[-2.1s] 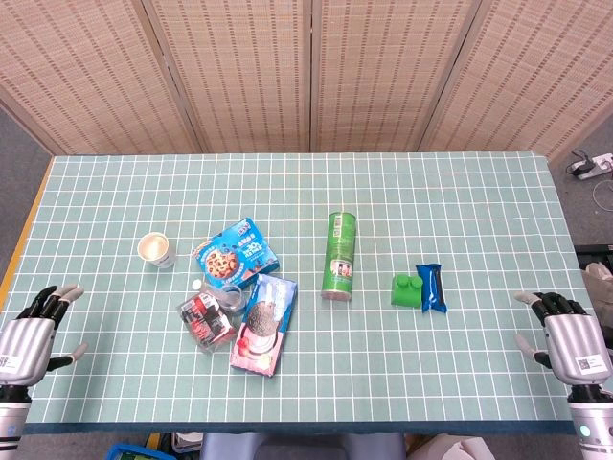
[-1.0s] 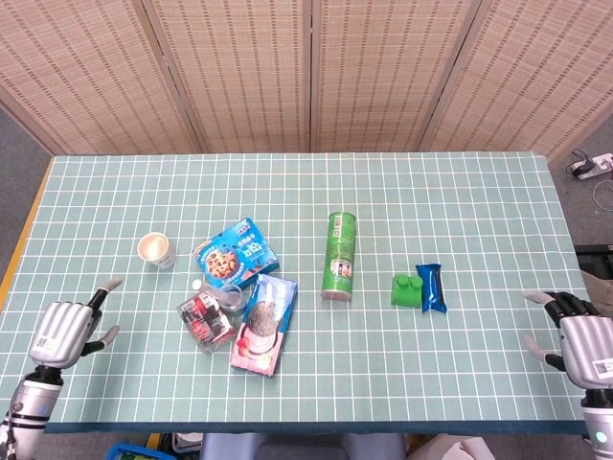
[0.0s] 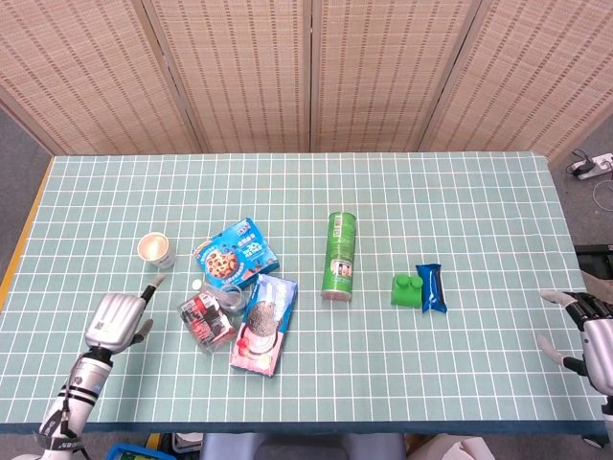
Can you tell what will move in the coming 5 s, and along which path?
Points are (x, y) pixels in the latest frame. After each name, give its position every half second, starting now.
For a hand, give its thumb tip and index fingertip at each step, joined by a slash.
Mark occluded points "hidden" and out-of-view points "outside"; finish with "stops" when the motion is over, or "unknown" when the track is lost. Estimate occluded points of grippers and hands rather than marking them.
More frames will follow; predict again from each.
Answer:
clear test tube with white cap: (216, 294) (216, 294) (216, 294) (223, 296) (229, 303) stops
left hand: (151, 320)/(163, 276) (172, 323)/(192, 278) (185, 325)/(199, 287) (198, 327)/(216, 285) (211, 330)/(231, 283) (218, 324)/(233, 278) (227, 319)/(235, 278) (239, 314)/(243, 286) (243, 308)/(241, 291) (242, 302)/(241, 292) (242, 302)/(240, 294)

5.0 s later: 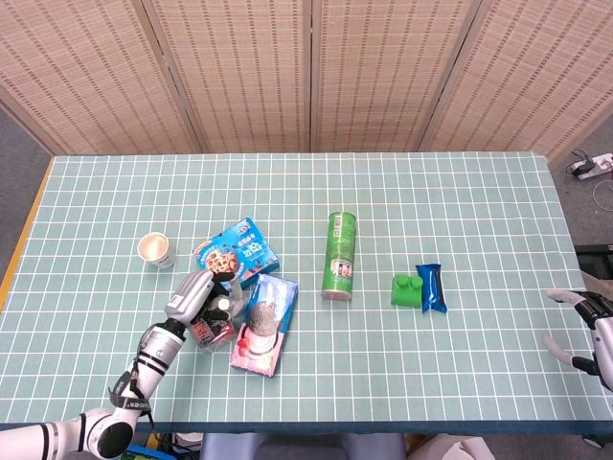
clear test tube with white cap: (229, 304) (232, 301) (226, 298) (197, 291) (171, 283) (159, 279) (151, 273) (158, 279) (153, 278) (160, 285) (148, 276)
left hand: (241, 302)/(239, 294) (245, 299)/(241, 291) (237, 291)/(233, 284) (207, 282)/(202, 276) (181, 273)/(175, 267) (168, 270)/(162, 264) (159, 265)/(154, 259) (161, 269)/(156, 264) (162, 271)/(156, 266) (162, 271)/(156, 267) (157, 269)/(152, 265)

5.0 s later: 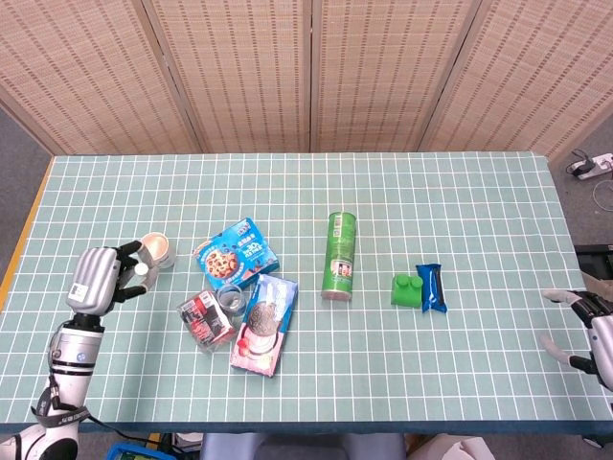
clear test tube with white cap: (147, 275) (164, 287) (194, 290) (212, 288) (214, 287) (216, 291) (221, 294) (221, 295) stops
left hand: (157, 268)/(151, 264) (167, 274)/(161, 269) (201, 278)/(195, 273) (220, 275)/(214, 270) (222, 273)/(216, 269) (224, 279)/(219, 274) (230, 283)/(225, 279) (230, 287)/(227, 278) (228, 304)/(230, 268) (202, 315)/(205, 267) (133, 334)/(129, 285)

